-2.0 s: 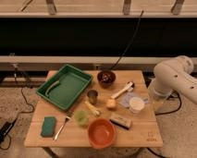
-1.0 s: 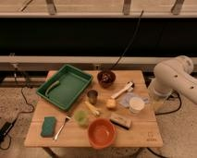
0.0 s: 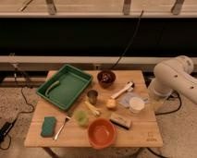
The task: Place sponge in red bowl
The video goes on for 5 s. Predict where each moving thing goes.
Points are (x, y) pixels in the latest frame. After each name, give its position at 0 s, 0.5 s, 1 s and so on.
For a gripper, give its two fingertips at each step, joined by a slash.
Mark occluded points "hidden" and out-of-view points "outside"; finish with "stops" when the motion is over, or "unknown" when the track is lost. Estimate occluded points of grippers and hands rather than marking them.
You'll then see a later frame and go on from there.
robot's right gripper: (151, 112)/(146, 94) (151, 112)/(146, 94) (141, 111)/(134, 93) (118, 113)/(108, 97) (98, 116)/(85, 103) (81, 121)/(65, 111) (71, 124)/(54, 116) (69, 124)/(52, 118) (69, 124)/(52, 118) (63, 120)/(45, 115) (62, 118)/(45, 115)

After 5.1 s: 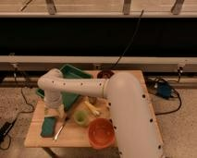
green sponge: (48, 127) (48, 127) (48, 127) (48, 127) (48, 127) (48, 126) (46, 124) (52, 123) (70, 123) (84, 124) (95, 126)
robot's right gripper: (62, 119)/(45, 116) (58, 121)/(41, 119) (58, 122)/(40, 120) (57, 123)/(40, 121) (58, 124)/(40, 123) (53, 125)/(46, 125) (48, 122)/(47, 122) (52, 120)/(51, 120) (73, 119)/(71, 119) (89, 121)/(88, 120) (103, 128)/(93, 119)

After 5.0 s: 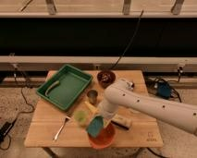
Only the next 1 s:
green sponge: (95, 126) (96, 126) (102, 131)
robot's right gripper: (103, 128)/(93, 119) (108, 130)/(91, 115) (109, 130)/(91, 115)

